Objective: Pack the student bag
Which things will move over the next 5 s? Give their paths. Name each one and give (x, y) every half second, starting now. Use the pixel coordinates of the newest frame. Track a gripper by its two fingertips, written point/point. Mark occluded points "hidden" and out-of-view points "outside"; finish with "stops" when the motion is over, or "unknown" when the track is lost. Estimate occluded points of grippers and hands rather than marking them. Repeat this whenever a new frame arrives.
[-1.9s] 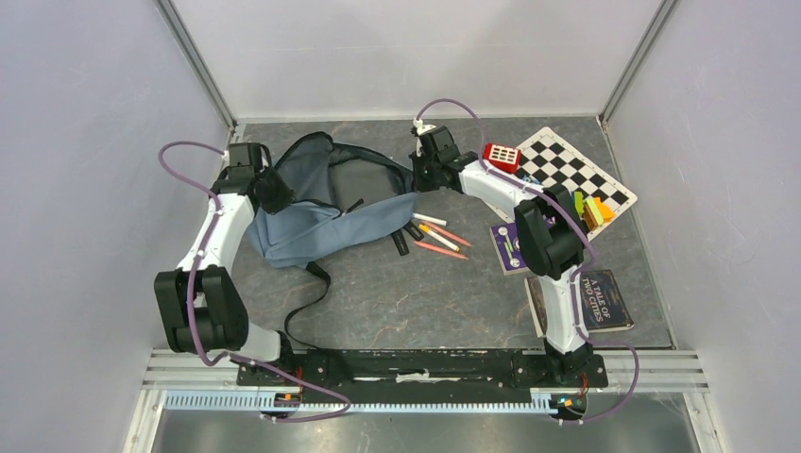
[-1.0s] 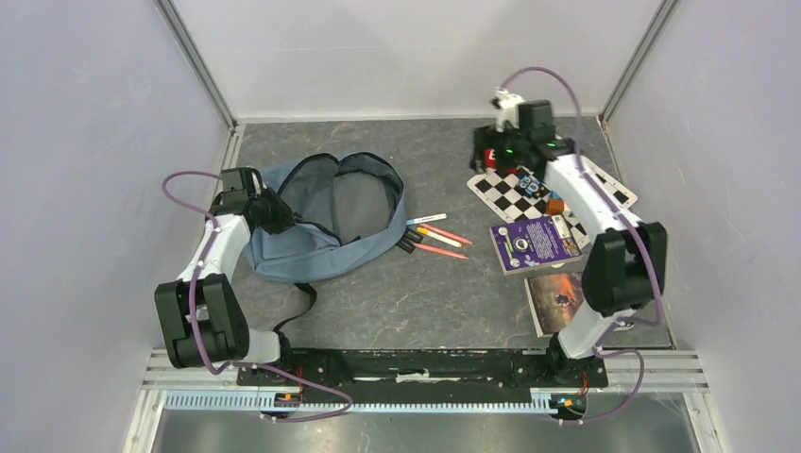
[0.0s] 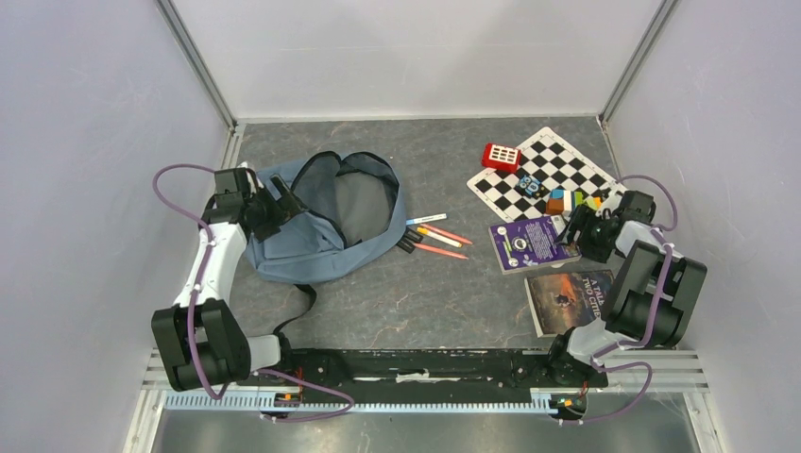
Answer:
purple book: (534, 243) (510, 236) (505, 234) (502, 233) (501, 233) (500, 233) (500, 235) (502, 229) (514, 196) (482, 175) (418, 168)
robot's left gripper: (281, 227)/(305, 208) (292, 206)/(324, 194) (365, 200)/(397, 196) (437, 217)/(462, 213) (456, 226)/(480, 223) (466, 228)/(482, 227) (467, 229)/(476, 228) (469, 230)/(477, 229) (463, 211)/(488, 210) (416, 152)/(439, 156) (384, 159)/(405, 165)
robot's right gripper: (554, 241)/(576, 252) (522, 248)/(543, 257) (521, 247)/(539, 257) (521, 246)/(537, 256) (521, 246)/(537, 256) (521, 247)/(535, 256) (520, 249)/(531, 258) (520, 245)/(524, 250) (534, 222)/(535, 223) (522, 168)/(523, 168) (451, 166)/(452, 165)

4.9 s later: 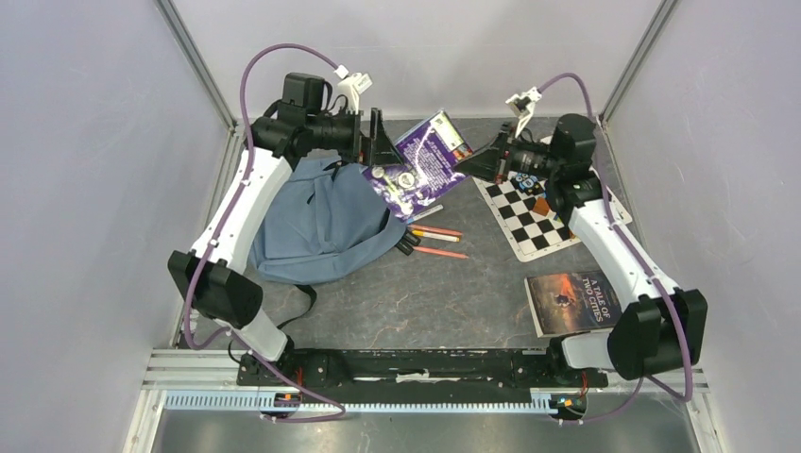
purple book: (419, 166) (411, 176) (403, 167) (412, 154) (421, 141) (432, 143) (453, 161) (462, 168) (464, 173) (464, 177) (439, 178)
robot's left gripper: (384, 156)/(405, 161) (394, 192)/(396, 193) (394, 191)/(397, 190) (402, 154)/(403, 152) (420, 161)/(421, 160) (405, 172)/(419, 169) (368, 204)/(398, 197) (362, 195)/(393, 189) (370, 198)/(400, 193) (378, 199)/(378, 199) (349, 178)/(349, 178)
robot's right gripper: (456, 165)/(457, 164) (444, 168)/(444, 167) (464, 149)/(481, 141) (435, 161)/(439, 154) (420, 156)/(420, 153) (424, 155)/(426, 154) (452, 177)/(457, 177) (456, 183)/(461, 183) (457, 187)/(462, 187) (461, 191)/(466, 191) (436, 193)/(441, 193)

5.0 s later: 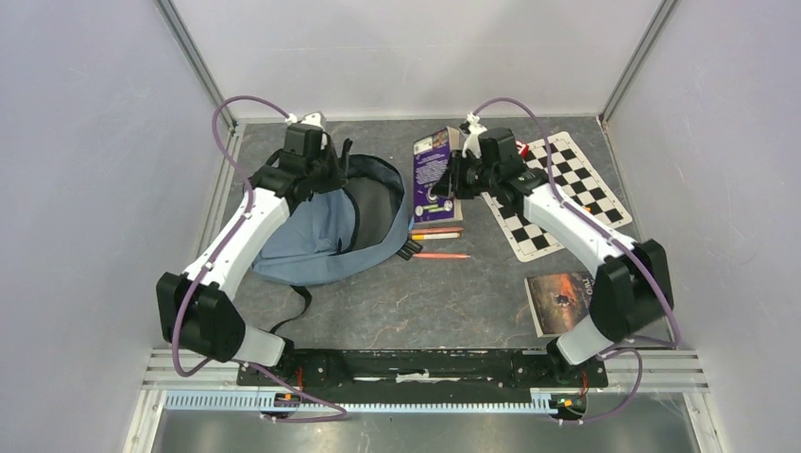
purple book: (437, 178) (390, 173) (368, 199) (357, 203) (356, 207) (357, 210) (350, 209) hidden hidden hidden hidden
robot's right gripper: (433, 191)/(437, 191) (386, 183)/(390, 184) (365, 209)/(369, 211) (344, 210)/(348, 212) (339, 214)/(356, 218) (351, 213)/(373, 213) (354, 215)/(361, 215) (334, 216)/(343, 216) (353, 213)/(376, 205) (490, 212)/(524, 213) (576, 274)/(609, 296)

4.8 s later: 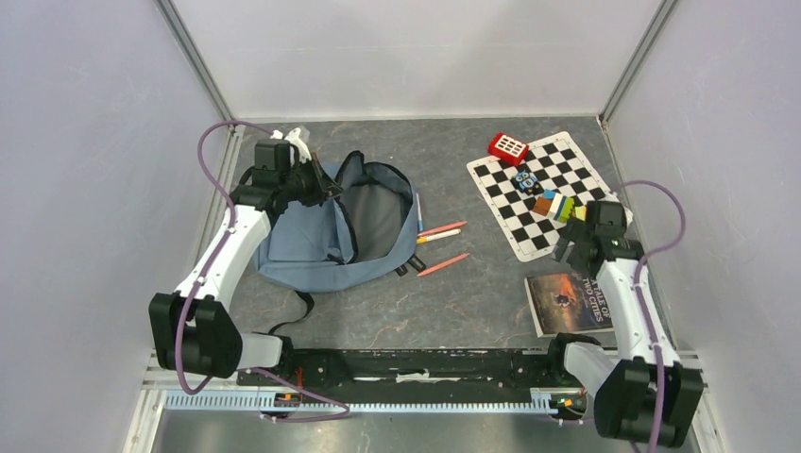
dark book, A Tale of Two Cities: (578, 303) (575, 292) (571, 281) (554, 265) (515, 255) (490, 255) (487, 257) (482, 257) (481, 260) stops
checkered board mat: (549, 195) (548, 195) (547, 195) (536, 180) (524, 165) stops
red toy block with white grid: (508, 149) (508, 148) (507, 148) (502, 137) (497, 125) stops
small blue owl toy: (527, 181) (526, 181) (526, 181) (515, 170) (505, 158) stops
multicoloured block stack: (566, 212) (566, 212) (566, 212) (550, 201) (534, 190) stops
robot's left gripper: (343, 191)/(343, 191) (341, 190)/(341, 190) (342, 191)/(342, 191) (343, 193)/(343, 193) (353, 209)/(379, 207) (419, 216)/(446, 219) (446, 249)/(469, 249) (451, 255)/(463, 254) (450, 256)/(458, 255) (446, 255)/(464, 254) (434, 229)/(460, 229)
robot's right gripper: (560, 259)/(596, 275) (587, 295)/(612, 325) (585, 282)/(608, 310) (558, 250)/(587, 266) (522, 238)/(550, 242) (483, 240)/(512, 241) (490, 246)/(515, 248) (483, 246)/(501, 246) (488, 243)/(496, 244) (493, 245)/(493, 245) (496, 250)/(496, 250)

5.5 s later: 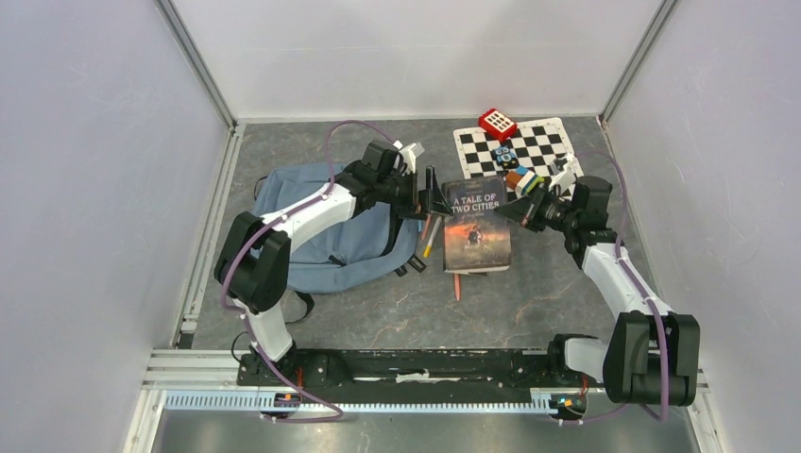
dark book, A Tale of Two Cities: (476, 225) (471, 208) (467, 191) (463, 173) (458, 169) (453, 165) (448, 162) (465, 171) (483, 181) (493, 186) (466, 183)
robot's left gripper: (429, 217)/(451, 213) (453, 207)/(455, 206) (445, 200)/(447, 199) (444, 181)/(446, 180) (441, 170)/(443, 169) (437, 171)/(439, 170) (428, 171)/(430, 171) (392, 195)/(420, 192) (382, 206)/(413, 205) (374, 208)/(396, 209) (378, 202)/(378, 202)
robot's right gripper: (497, 211)/(497, 211) (496, 193)/(496, 193) (487, 182)/(499, 186) (471, 189)/(474, 190) (467, 198)/(467, 197) (465, 188)/(458, 198) (463, 188)/(462, 187) (474, 188)/(479, 189) (494, 205)/(500, 206) (496, 206)/(502, 207) (472, 199)/(478, 200)

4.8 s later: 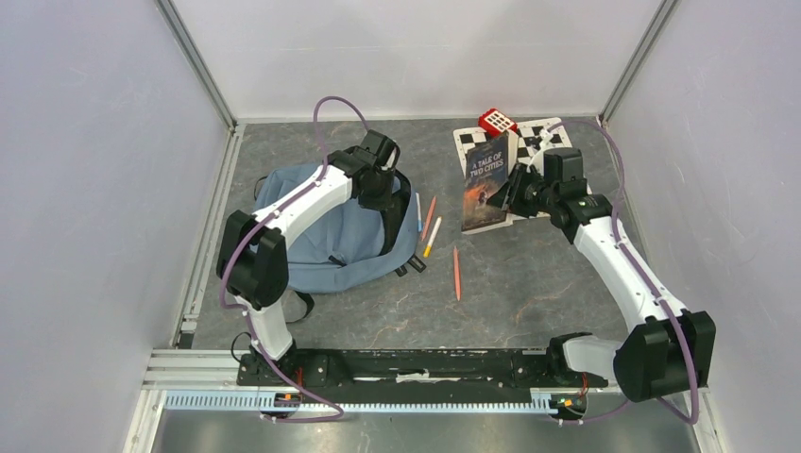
dark book, A Tale of Two Cities: (488, 183) (419, 184) (382, 209) (370, 205) (359, 201) hidden hidden hidden hidden hidden hidden
robot's left gripper: (385, 209)/(385, 209) (352, 186)/(352, 186) (341, 184)/(341, 184) (340, 179)/(340, 179) (342, 176)/(342, 176) (348, 174)/(348, 174) (350, 174)/(350, 174) (357, 185)/(358, 184) (337, 200)/(368, 195) (320, 259)/(337, 252) (317, 254)/(328, 248)
robot's right gripper: (488, 201)/(493, 203) (420, 202)/(426, 204) (385, 223)/(390, 225) (357, 206)/(362, 209) (340, 214)/(345, 216) (327, 215)/(332, 217) (319, 222)/(339, 221) (361, 198)/(388, 189) (419, 172)/(451, 162) (415, 182)/(443, 171) (414, 192)/(442, 181)

